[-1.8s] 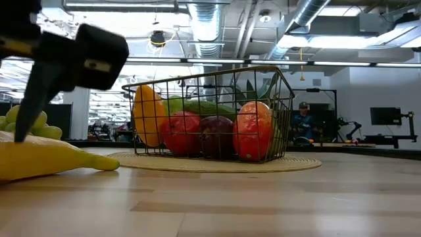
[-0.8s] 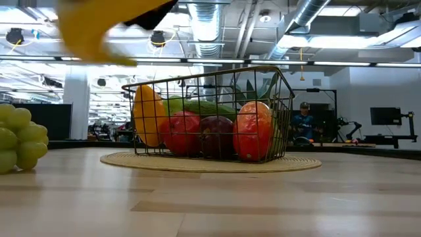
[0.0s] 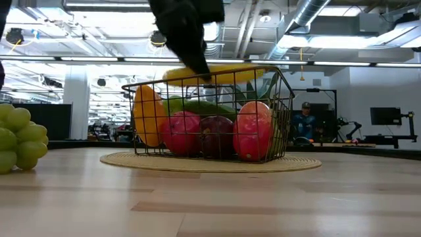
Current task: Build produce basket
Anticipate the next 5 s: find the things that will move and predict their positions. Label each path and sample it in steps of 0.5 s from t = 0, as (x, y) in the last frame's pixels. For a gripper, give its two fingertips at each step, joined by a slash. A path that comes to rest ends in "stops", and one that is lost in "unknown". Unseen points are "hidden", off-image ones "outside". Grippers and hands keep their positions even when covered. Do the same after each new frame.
yellow banana: (214, 75) (214, 101) stops
bunch of green grapes: (12, 138) (12, 138) (10, 138) (7, 138) (5, 139) (34, 91) (138, 68) (204, 71) (206, 101) (205, 109) (205, 109)
robot's left gripper: (209, 80)/(208, 79) (215, 91)/(214, 88) (166, 32)/(150, 6) (44, 118)/outside (7, 153)/outside (35, 98)/(10, 88) (184, 21)/(183, 16) (206, 76)/(205, 77) (212, 89)/(207, 92) (224, 40)/(227, 35) outside

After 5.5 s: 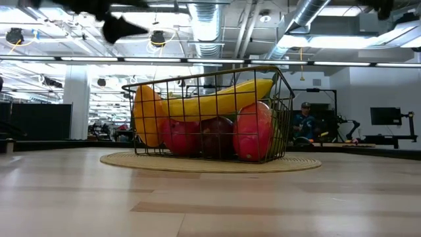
robot's left gripper: (151, 29)/(152, 6) (112, 60)/(114, 38) (111, 84)/(113, 61) stops
robot's right gripper: outside (348, 9)/(342, 33) (340, 38)/(332, 60) (337, 48)/(331, 67) (334, 53)/(329, 68) stops

